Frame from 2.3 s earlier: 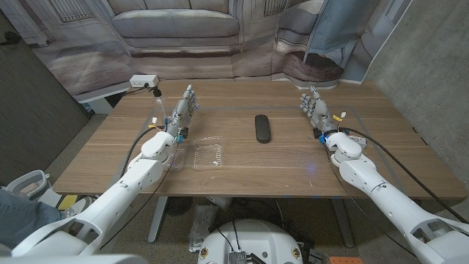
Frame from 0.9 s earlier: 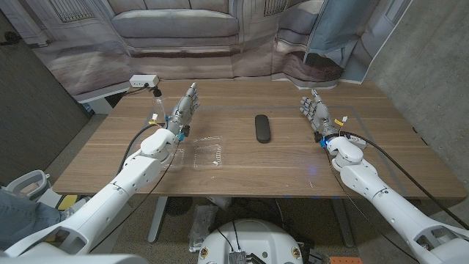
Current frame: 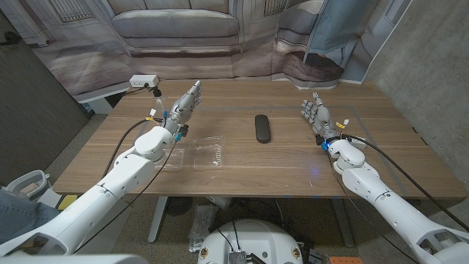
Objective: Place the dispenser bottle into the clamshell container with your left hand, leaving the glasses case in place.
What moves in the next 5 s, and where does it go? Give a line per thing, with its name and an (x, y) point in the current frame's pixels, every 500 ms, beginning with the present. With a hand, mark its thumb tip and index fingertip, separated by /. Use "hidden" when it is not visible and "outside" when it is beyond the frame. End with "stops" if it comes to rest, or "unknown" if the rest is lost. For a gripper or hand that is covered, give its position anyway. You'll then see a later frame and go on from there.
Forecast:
left robot hand: (199, 81)/(200, 89) (195, 81)/(196, 89) (191, 81)/(191, 89) (186, 83)/(186, 90) (181, 84)/(181, 91) (177, 86)/(176, 93) (173, 89)/(171, 94) (169, 92)/(166, 96) (167, 94)/(161, 98) (166, 96)/(158, 98) (158, 99)/(150, 100)
right robot hand: (314, 93)/(305, 100) (313, 93)/(304, 101) (312, 93)/(303, 101) (312, 93)/(303, 101) (311, 93)/(302, 101) (311, 92)/(301, 100) (310, 90)/(300, 98) (309, 89)/(299, 98) (308, 89)/(297, 98) stops

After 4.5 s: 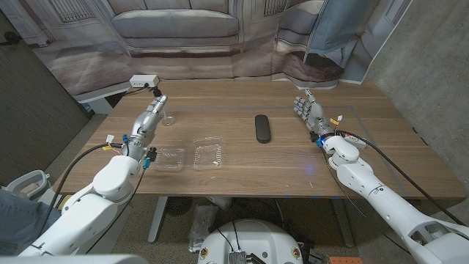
left robot hand: (166, 96)/(158, 98) (158, 99)/(150, 100) (150, 100)/(142, 101) (143, 99)/(135, 100) (138, 100)/(131, 102) (133, 101)/(126, 105) (129, 102)/(122, 106) (126, 100)/(120, 104) (122, 100)/(118, 105) (119, 99)/(116, 105) (121, 96)/(117, 103)
right robot hand: (307, 89)/(296, 98) (305, 90)/(295, 98) (304, 90)/(294, 98) (302, 90)/(293, 98) (300, 89)/(291, 97) (298, 88)/(289, 96) (297, 87)/(287, 95) stops

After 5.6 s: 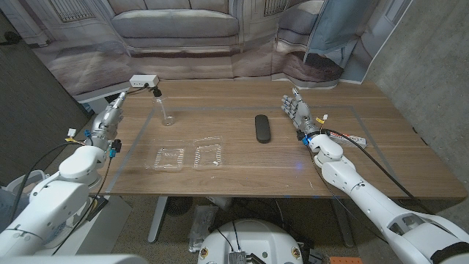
left robot hand: (125, 92)/(119, 99) (132, 89)/(123, 96) (139, 87)/(126, 94) (145, 87)/(129, 93) (151, 87)/(132, 91) (157, 88)/(136, 92) (160, 90)/(141, 93) (163, 92)/(144, 93) (167, 93)/(148, 93) (170, 93)/(152, 93) (173, 94)/(155, 93)

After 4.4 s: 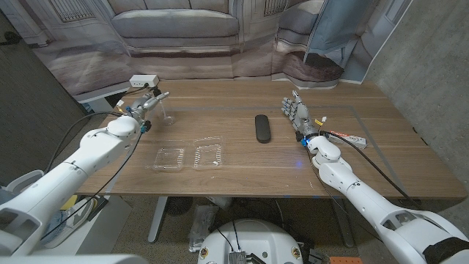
left robot hand: (169, 93)/(151, 93) (172, 94)/(154, 93) (175, 95)/(157, 94) (177, 96)/(159, 94) (177, 97)/(159, 95) (178, 98)/(159, 94) (177, 98)/(159, 94) (175, 98)/(160, 93) (173, 97)/(159, 91) (170, 97)/(156, 89) (169, 95)/(154, 88)

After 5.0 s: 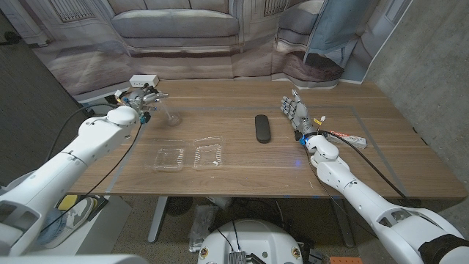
clear dispenser bottle with black pump: (163, 106) (162, 104) (163, 103) (165, 102) (166, 101) (171, 101) (174, 101) (179, 101) (185, 100) (188, 100) (191, 103)
left robot hand: (169, 95)/(154, 88) (168, 92)/(156, 87) (169, 91)/(159, 86) (169, 90)/(161, 85) (170, 89)/(164, 84) (174, 90)/(169, 84) (176, 89)/(171, 83) (182, 89)/(179, 82) (188, 89)/(186, 81) (191, 89)/(191, 81) (193, 91)/(194, 82)

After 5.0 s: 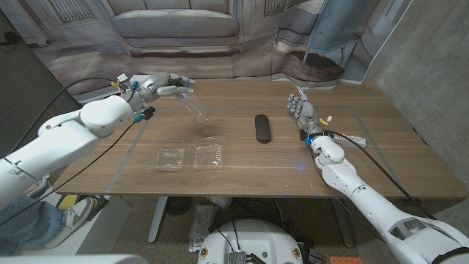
clear dispenser bottle with black pump: (191, 103) (194, 107) (196, 112) (197, 117) (198, 120) (197, 123) (195, 126) (194, 129) (192, 134) (190, 138) (190, 142)
left robot hand: (193, 91)/(194, 82) (195, 95)/(196, 87) (196, 99)/(198, 91) (197, 103)/(199, 95) (197, 106)/(199, 98) (197, 109)/(198, 100) (195, 112)/(197, 103) (195, 115)/(197, 107) (195, 119)/(197, 111) (195, 123)/(196, 114) (197, 124)/(198, 116)

